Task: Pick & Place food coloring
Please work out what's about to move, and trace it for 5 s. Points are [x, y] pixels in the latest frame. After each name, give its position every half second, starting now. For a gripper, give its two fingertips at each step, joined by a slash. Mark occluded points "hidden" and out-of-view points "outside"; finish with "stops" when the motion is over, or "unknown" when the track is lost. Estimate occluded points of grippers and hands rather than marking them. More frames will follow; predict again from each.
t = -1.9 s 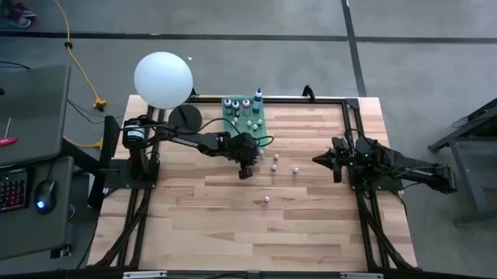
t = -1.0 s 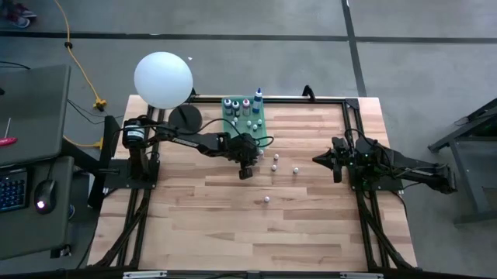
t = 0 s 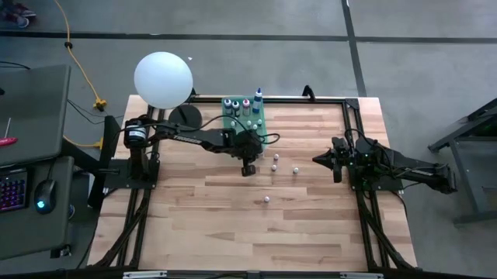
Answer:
robot's left gripper: [258, 157]/[258, 157] [259, 156]/[259, 156] [254, 157]/[254, 157] [251, 159]/[251, 161] [249, 157]/[252, 163] [247, 158]/[251, 164] [250, 158]/[255, 164] [248, 160]/[254, 166] [249, 163]/[254, 169] stops

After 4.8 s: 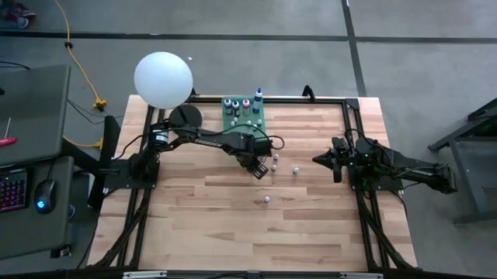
robot's left gripper: [251, 165]/[253, 167] [249, 167]/[251, 168] [245, 167]/[246, 169] [241, 164]/[242, 167] [247, 161]/[248, 163] [239, 147]/[240, 150] [237, 136]/[238, 138] [248, 146]/[250, 146] [252, 147]/[254, 147] [248, 143]/[250, 144] [239, 133]/[240, 135]

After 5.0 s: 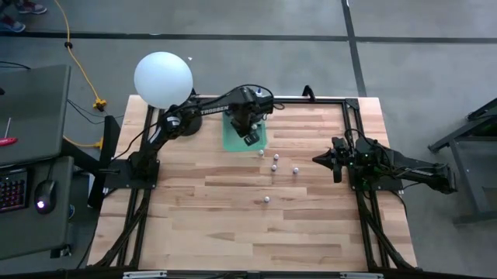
robot's left gripper: [239, 133]/[240, 135] [233, 137]/[234, 139] [233, 137]/[234, 140] [233, 137]/[234, 141] [232, 135]/[234, 140] [249, 129]/[251, 135] [265, 139]/[266, 145] [248, 125]/[249, 133] [224, 136]/[224, 143] [207, 146]/[207, 151] [199, 150]/[198, 155]

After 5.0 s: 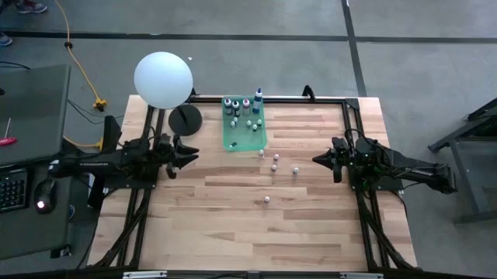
robot's right gripper: [312, 160]/[312, 160] [312, 160]/[312, 160] [312, 160]/[312, 160] [312, 157]/[312, 157] [316, 149]/[316, 149] [309, 146]/[309, 146] [296, 178]/[296, 178] [274, 196]/[274, 196] [268, 202]/[267, 193] stops

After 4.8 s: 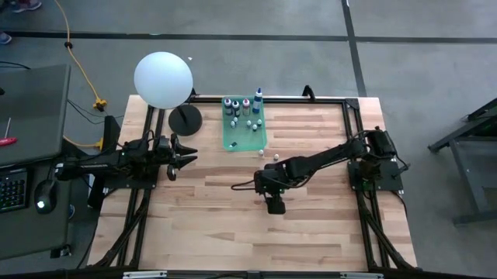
robot's right gripper: [266, 202]/[265, 191] [267, 203]/[266, 193] [266, 203]/[265, 194] [266, 203]/[265, 195] [266, 203]/[266, 196] [266, 202]/[265, 197] [266, 201]/[265, 198] [255, 187]/[255, 183] [244, 145]/[244, 142] [243, 117]/[244, 114] [242, 119]/[243, 117]

